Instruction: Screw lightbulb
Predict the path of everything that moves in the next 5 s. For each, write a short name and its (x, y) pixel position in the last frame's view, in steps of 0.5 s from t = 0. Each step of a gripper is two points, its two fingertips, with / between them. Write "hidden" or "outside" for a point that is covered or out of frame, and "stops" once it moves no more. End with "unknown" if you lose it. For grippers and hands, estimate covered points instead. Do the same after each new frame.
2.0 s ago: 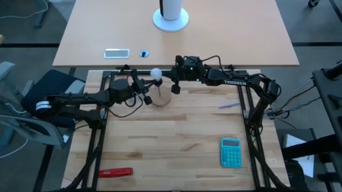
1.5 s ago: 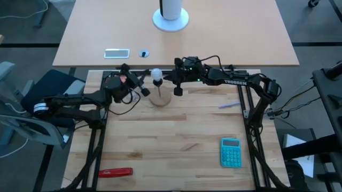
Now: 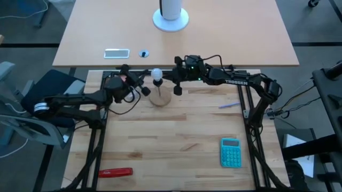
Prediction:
robot's left gripper: (148, 70)/(148, 70) (153, 74)/(153, 74) (153, 76)/(153, 76) (151, 72)/(151, 72) (154, 77)/(154, 77) (151, 70)/(151, 70) (152, 74)/(152, 74) (151, 69)/(151, 69) (155, 77)/(155, 77) (149, 71)/(149, 71) (155, 75)/(155, 75)

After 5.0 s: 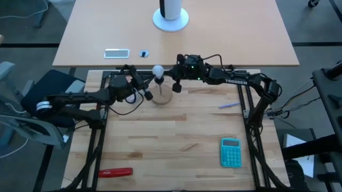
white lightbulb: (158, 71) (159, 72) (159, 71) (161, 74) (161, 74) (161, 74) (161, 74) (161, 74) (162, 74) (162, 72) (173, 77)
robot's left gripper: (155, 75)/(155, 75) (151, 68)/(151, 68) (155, 73)/(155, 73) (151, 73)/(151, 73) (149, 73)/(149, 73) (152, 75)/(152, 75) (154, 75)/(154, 75) (155, 75)/(155, 75) (157, 76)/(157, 76) (156, 76)/(156, 76) (153, 74)/(153, 74)
robot's right gripper: (164, 73)/(164, 73) (162, 77)/(162, 77) (163, 74)/(163, 74) (165, 75)/(165, 75) (168, 78)/(168, 77) (169, 75)/(169, 74) (165, 81)/(165, 73) (161, 81)/(161, 72) (158, 80)/(159, 72) (158, 76)/(158, 72) (173, 79)/(173, 75)

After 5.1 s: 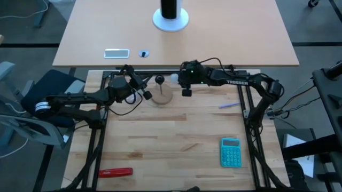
white lightbulb: (175, 78) (185, 89) (188, 91) (190, 91) (193, 94) (195, 96) stops
robot's right gripper: (176, 82)/(176, 78) (188, 93)/(188, 89) (190, 94)/(190, 90) (191, 97)/(191, 93) (195, 101)/(196, 97) (196, 103)/(197, 98) (194, 103)/(196, 95) (191, 102)/(194, 93) (188, 100)/(191, 91) (176, 107)/(176, 97) (188, 117)/(184, 106)

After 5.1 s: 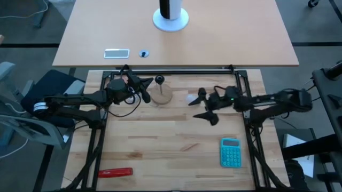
robot's right gripper: (192, 116)/(188, 105) (209, 112)/(202, 103) (210, 112)/(203, 103) (216, 122)/(210, 110) (220, 127)/(216, 116) stops

